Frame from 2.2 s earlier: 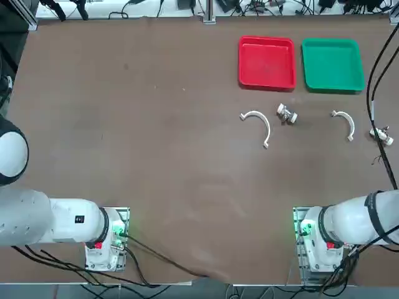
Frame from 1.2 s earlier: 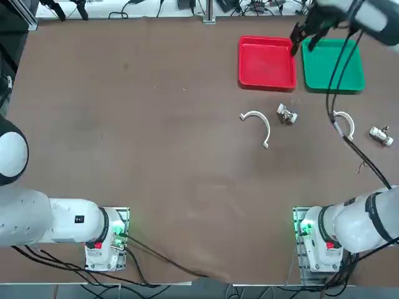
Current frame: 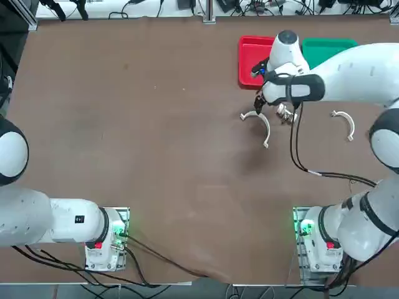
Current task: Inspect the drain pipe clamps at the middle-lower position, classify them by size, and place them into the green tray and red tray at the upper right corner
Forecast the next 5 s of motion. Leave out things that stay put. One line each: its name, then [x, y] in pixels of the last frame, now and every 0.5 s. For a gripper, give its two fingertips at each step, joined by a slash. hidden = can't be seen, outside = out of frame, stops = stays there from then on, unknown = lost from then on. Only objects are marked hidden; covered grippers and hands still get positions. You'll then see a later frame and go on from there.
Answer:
large white pipe clamp: [257, 127] [257, 127] [258, 119] [259, 104] [260, 88] [270, 68] [276, 55] [275, 61] stops
right gripper: [257, 114]/[262, 107] [258, 119]/[261, 114] [259, 114]/[263, 110] [262, 100]/[265, 97] [265, 86]/[268, 83] [275, 68]/[278, 66] [281, 55]/[285, 54] [277, 58]/[285, 59] [291, 54]/[306, 53] [322, 67]/[339, 62] [340, 95]/[352, 90]

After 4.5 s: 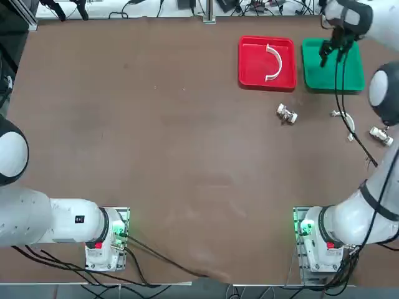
small white pipe clamp: [345, 124] [345, 124] [345, 124] [345, 124] [345, 123] [348, 110] [354, 77] [344, 66] [335, 71] stops
right gripper: [322, 67]/[339, 62] [340, 95]/[352, 90] [346, 113]/[355, 108] [346, 120]/[353, 116] [346, 122]/[351, 119] [351, 109]/[355, 106] [358, 77]/[362, 74] [347, 65]/[351, 62] [338, 72]/[342, 69] [335, 52]/[347, 49] outside

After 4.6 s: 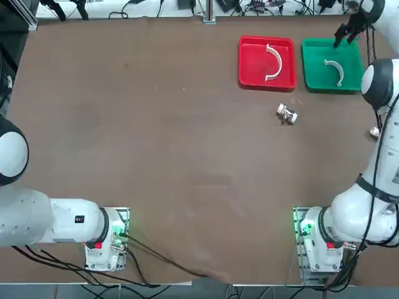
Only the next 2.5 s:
right gripper: [335, 47]/[348, 44] outside outside outside [338, 12]/[361, 10] [340, 23]/[364, 21]

